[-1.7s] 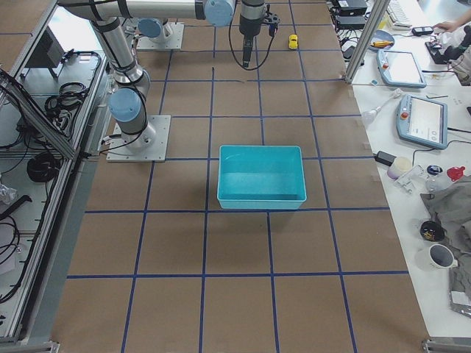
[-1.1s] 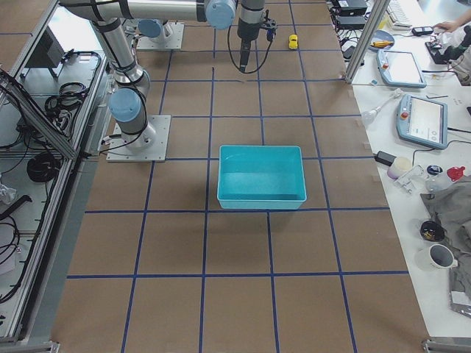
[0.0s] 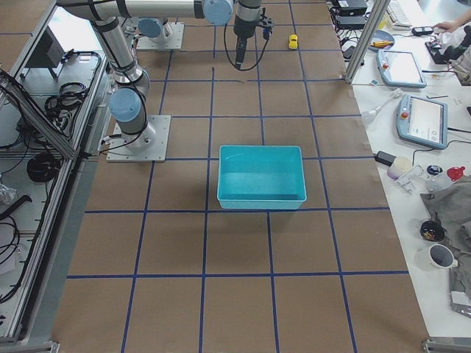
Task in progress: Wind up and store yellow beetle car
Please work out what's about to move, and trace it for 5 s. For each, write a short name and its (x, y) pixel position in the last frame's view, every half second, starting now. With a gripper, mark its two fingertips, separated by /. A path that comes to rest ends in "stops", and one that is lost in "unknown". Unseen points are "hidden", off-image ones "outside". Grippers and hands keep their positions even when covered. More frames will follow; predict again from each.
robot's left gripper: outside outside outside outside outside (269, 5)/(259, 14) (276, 14)/(262, 19) (292, 23)/(277, 25) (304, 32)/(289, 34) (305, 39)/(290, 40) (302, 41)/(289, 41)
robot's right gripper: (239, 54)/(237, 68) (242, 51)/(240, 65) (246, 51)/(245, 65) (248, 51)/(246, 65) (249, 52)/(248, 66) (249, 51)/(248, 65) (250, 49)/(248, 63) (250, 47)/(248, 62) (251, 43)/(249, 59) (251, 46)/(249, 61) (252, 48)/(251, 63)

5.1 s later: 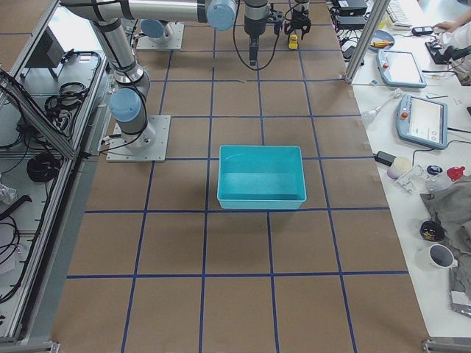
robot's right gripper: (253, 49)/(252, 65) (261, 56)/(260, 72) (261, 59)/(260, 75) (259, 55)/(258, 70) (262, 57)/(262, 72) (267, 61)/(267, 76) (266, 64)/(266, 79) (268, 62)/(268, 77) (260, 52)/(259, 66) (255, 50)/(255, 64) (249, 52)/(248, 66)

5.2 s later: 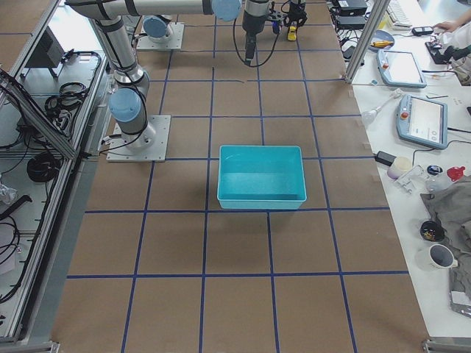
yellow beetle toy car: (292, 33) (292, 31) (291, 30) (291, 34) (291, 58) (291, 83) (292, 134) (292, 141) (293, 145) stops
robot's left gripper: (295, 35)/(289, 35) (295, 33)/(288, 33) (294, 31)/(288, 30) (294, 30)/(287, 30) (299, 28)/(285, 27) (300, 26)/(285, 26) (299, 20)/(286, 23) (298, 11)/(290, 20) outside/(290, 6) outside outside
robot's right gripper: (247, 51)/(247, 65) (247, 50)/(246, 64) (246, 50)/(247, 64) (246, 50)/(246, 64) (246, 50)/(246, 64) (246, 50)/(247, 64) (247, 51)/(247, 65) (247, 52)/(247, 66) (252, 56)/(258, 70) (266, 79)/(280, 90) (279, 109)/(297, 118)

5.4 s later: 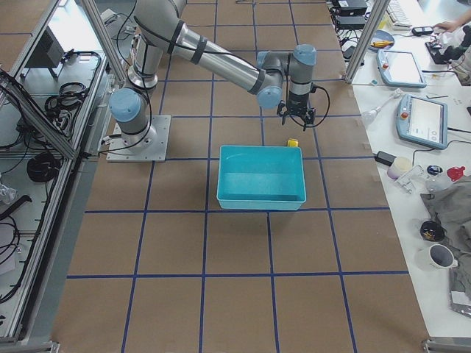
yellow beetle toy car: (293, 147) (293, 147) (293, 147) (291, 147) (292, 144) (296, 136) (297, 132) (284, 145) (272, 159) (261, 171) (259, 178)
robot's right gripper: (284, 125)/(304, 130) (283, 137)/(302, 142) (281, 143)/(300, 150) (282, 145)/(296, 150) (286, 146)/(295, 149) (292, 133)/(302, 136) (297, 127)/(307, 129) (287, 143)/(299, 144) (266, 159)/(277, 161) (255, 170)/(265, 173) (253, 178)/(263, 181)

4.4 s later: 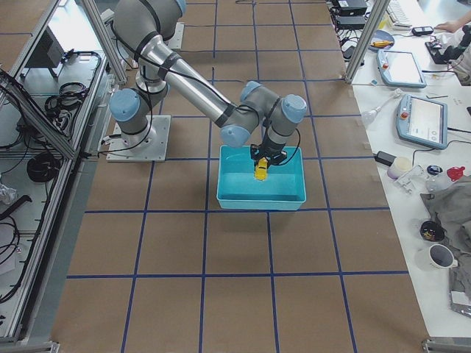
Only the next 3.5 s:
yellow beetle toy car: (261, 170) (259, 177) (259, 182) stops
robot's right gripper: (255, 168)/(265, 170) (253, 178)/(264, 181) (253, 176)/(266, 180) (252, 167)/(274, 172) (252, 142)/(272, 153) (255, 104)/(261, 122) (257, 71)/(258, 87) (249, 56)/(248, 71)

